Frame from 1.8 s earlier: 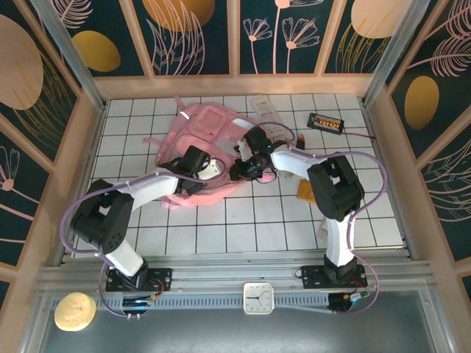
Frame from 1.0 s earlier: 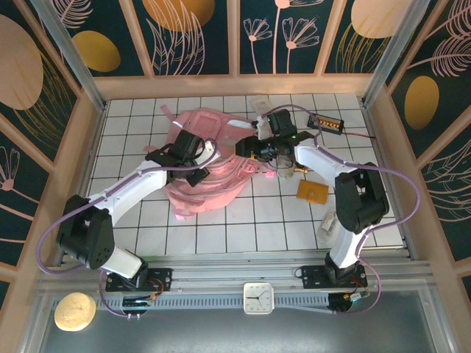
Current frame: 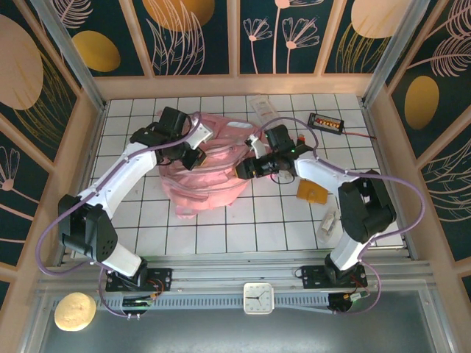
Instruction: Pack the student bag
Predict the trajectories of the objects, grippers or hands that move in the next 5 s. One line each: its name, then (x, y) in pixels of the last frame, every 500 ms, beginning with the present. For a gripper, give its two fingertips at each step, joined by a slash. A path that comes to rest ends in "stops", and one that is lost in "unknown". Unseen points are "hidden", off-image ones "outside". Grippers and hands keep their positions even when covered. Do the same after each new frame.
robot's left gripper: (203, 157)/(203, 157) (207, 156)/(207, 156) (202, 151)/(202, 151) (201, 151)/(201, 151) (206, 151)/(206, 151) (209, 149)/(209, 150) (209, 150)/(209, 150) (209, 150)/(209, 150) (209, 150)/(209, 150) (208, 150)/(208, 150) (207, 144)/(207, 144)
robot's right gripper: (236, 174)/(244, 172) (242, 165)/(245, 164) (247, 162)/(248, 161) (243, 165)/(243, 165) (247, 161)/(256, 158) (248, 156)/(255, 153) (251, 156)/(257, 153) (250, 156)/(257, 153) (249, 156)/(251, 155) (252, 156)/(252, 156) (245, 160)/(246, 160)

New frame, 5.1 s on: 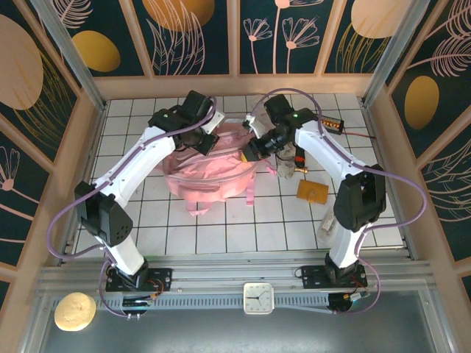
pink backpack: (211, 159) (212, 155) (213, 156) (213, 158) (213, 160) (215, 162) (214, 160) (218, 154) (221, 152) stops
robot's left gripper: (208, 142)/(208, 143) (206, 136)/(206, 137) (207, 138)/(207, 138) (203, 141)/(204, 141) (199, 141)/(214, 147) (216, 147)/(234, 159) (221, 149)/(233, 160) (233, 147)/(233, 147) (237, 136)/(238, 136) stops
robot's right gripper: (243, 159)/(244, 159) (237, 151)/(238, 151) (242, 152)/(243, 152) (222, 164)/(223, 164) (238, 167)/(239, 168) (251, 165)/(251, 165) (249, 162)/(256, 165) (249, 152)/(264, 158) (254, 148)/(262, 155) stops

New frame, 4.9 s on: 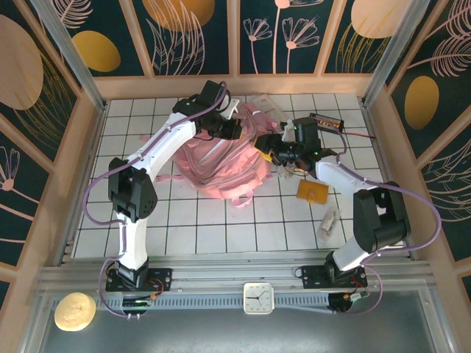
robot's right gripper: (253, 146)/(260, 152) (255, 142)/(262, 150) (253, 145)/(260, 153) (252, 145)/(256, 151) (250, 145)/(254, 150) (249, 145)/(251, 149) (247, 148)/(251, 152) (241, 150)/(248, 153) (241, 153)/(245, 154) (243, 155)/(244, 155) (231, 162)/(232, 162)

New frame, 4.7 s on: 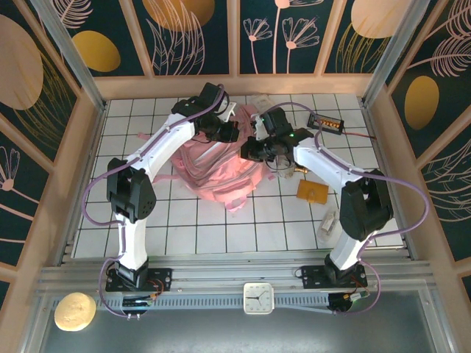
pink backpack: (219, 152) (220, 151) (222, 149) (222, 147) (223, 145) (223, 143) (224, 142) (225, 141) (225, 139) (222, 135) (216, 141)
robot's left gripper: (235, 138)/(236, 138) (235, 134)/(235, 134) (233, 128)/(233, 128) (247, 121)/(247, 121) (249, 115)/(250, 115) (203, 125)/(230, 124) (190, 151)/(216, 153) (190, 146)/(215, 150) (193, 146)/(216, 151) (202, 144)/(224, 153) (204, 148)/(224, 160)
robot's right gripper: (241, 156)/(241, 156) (221, 164)/(221, 165) (219, 165)/(220, 166) (225, 182)/(225, 182) (217, 176)/(217, 176) (230, 180)/(230, 180) (237, 156)/(246, 161) (242, 149)/(251, 156) (244, 146)/(245, 148) (242, 140)/(242, 141) (230, 147)/(239, 155)

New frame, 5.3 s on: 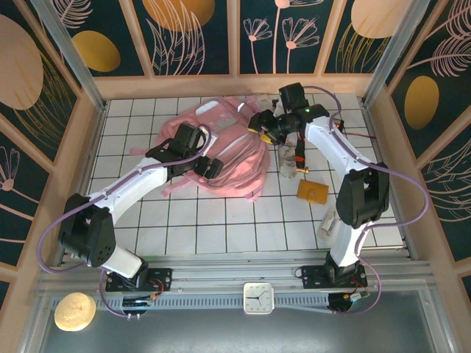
robot's left gripper: (197, 153)/(217, 165) (197, 152)/(217, 164) (207, 146)/(225, 158) (217, 152)/(228, 160) (221, 149)/(221, 150) (218, 140)/(219, 140) (198, 133)/(221, 145) (203, 140)/(226, 151) (212, 142)/(213, 142) (207, 139)/(209, 139) (208, 139)/(210, 139)
robot's right gripper: (249, 130)/(260, 138) (251, 143)/(262, 150) (248, 141)/(254, 145) (246, 140)/(251, 144) (241, 136)/(249, 142) (239, 128)/(248, 136) (231, 119)/(231, 120) (220, 116)/(221, 116) (235, 110)/(250, 125) (292, 131)/(312, 145) (280, 152)/(302, 156)

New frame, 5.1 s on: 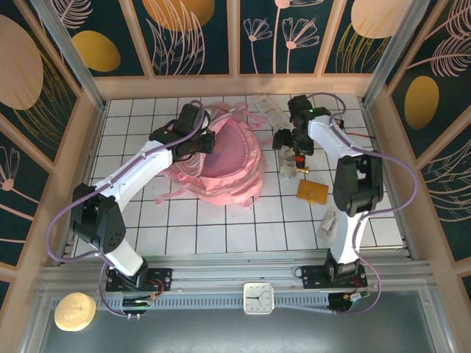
small crumpled grey pouch: (287, 160) (287, 160) (287, 162) (284, 160) (267, 138) (222, 148) (213, 148) stops
robot's right gripper: (278, 149)/(300, 153) (274, 150)/(295, 153) (278, 153)/(294, 154) (277, 151)/(290, 153) (266, 120)/(276, 128) (217, 133)/(227, 146) (228, 123)/(242, 138) (283, 124)/(291, 141) (282, 119)/(288, 135) (279, 121)/(284, 134) (282, 129)/(282, 129)

